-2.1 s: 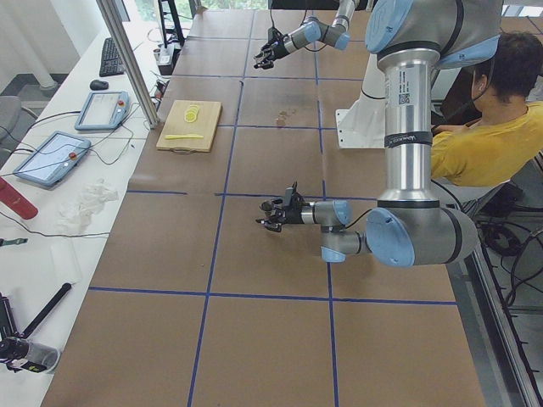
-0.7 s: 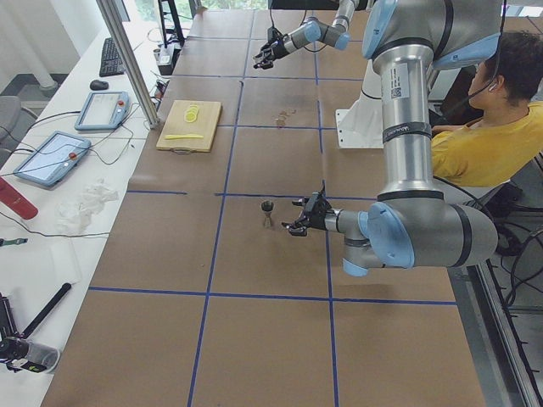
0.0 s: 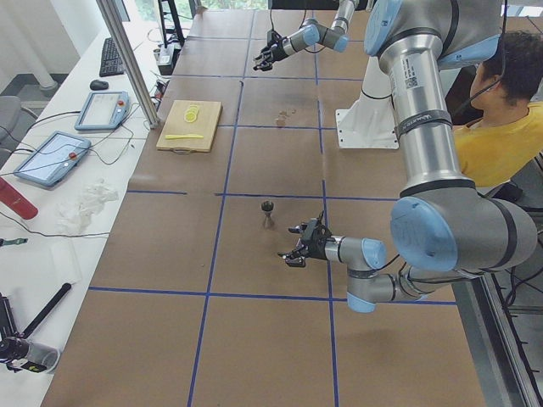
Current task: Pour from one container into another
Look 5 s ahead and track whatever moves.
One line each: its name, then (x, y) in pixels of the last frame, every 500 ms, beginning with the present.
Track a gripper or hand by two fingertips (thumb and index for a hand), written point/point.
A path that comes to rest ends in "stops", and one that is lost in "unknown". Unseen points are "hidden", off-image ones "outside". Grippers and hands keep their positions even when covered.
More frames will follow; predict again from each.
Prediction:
small clear glass cup: (259, 64) (261, 66) (264, 69) (269, 72) (274, 75) stops
robot's left gripper: (278, 252)/(289, 231) (238, 258)/(248, 235) (172, 242)/(185, 221) (147, 229)/(161, 207) (146, 222)/(161, 200) (146, 218)/(161, 196) (147, 216)/(162, 195) (147, 216)/(162, 194) (147, 213)/(162, 192) stops
robot's right gripper: (255, 70)/(255, 63) (256, 72)/(257, 65) (260, 75)/(261, 68) (267, 80)/(268, 75) (269, 81)/(270, 75) (270, 82)/(271, 76) (271, 83)/(272, 78) (271, 83)/(272, 77) (273, 84)/(274, 75) (280, 77)/(280, 68) (288, 70)/(287, 61)

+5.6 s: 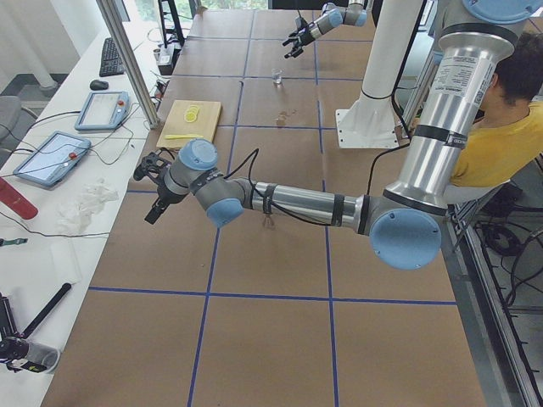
robot's left gripper: (149, 220)/(165, 200) (150, 237)/(168, 217) (167, 241)/(183, 218) (184, 248)/(200, 223) (185, 258)/(200, 232) (204, 265)/(216, 238) (212, 266)/(225, 239) (208, 269)/(222, 242) (210, 265)/(221, 238) (213, 260)/(222, 231) (209, 260)/(217, 231)
robot's right gripper: (285, 59)/(283, 47) (268, 48)/(266, 36) (250, 39)/(248, 28) (244, 26)/(242, 17) (246, 14)/(244, 6) (251, 14)/(250, 6) (253, 20)/(252, 12) (254, 24)/(252, 16) (255, 21)/(254, 14) (260, 20)/(260, 13) (264, 18)/(263, 11)

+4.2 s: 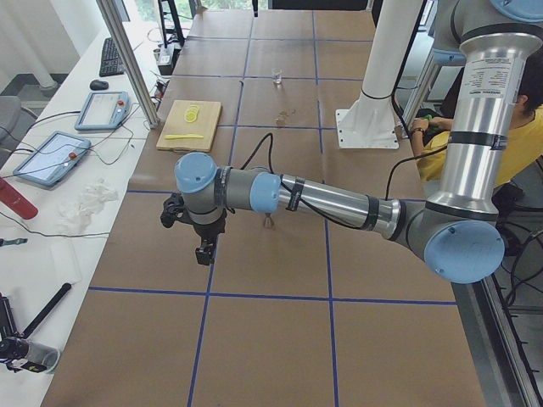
person's right hand: (428, 123)/(422, 118) (428, 123)/(423, 118) (430, 122)/(424, 117) (443, 109)/(444, 98) (453, 102)/(458, 89) (455, 106)/(460, 95) (456, 105)/(460, 91) (457, 103)/(461, 88) (453, 106)/(454, 91) (442, 113)/(440, 102) (430, 121)/(426, 113)
robot's left gripper: (211, 262)/(221, 234) (212, 259)/(220, 230) (207, 261)/(215, 232) (203, 265)/(213, 236) (192, 284)/(205, 254) (187, 296)/(202, 266) stops

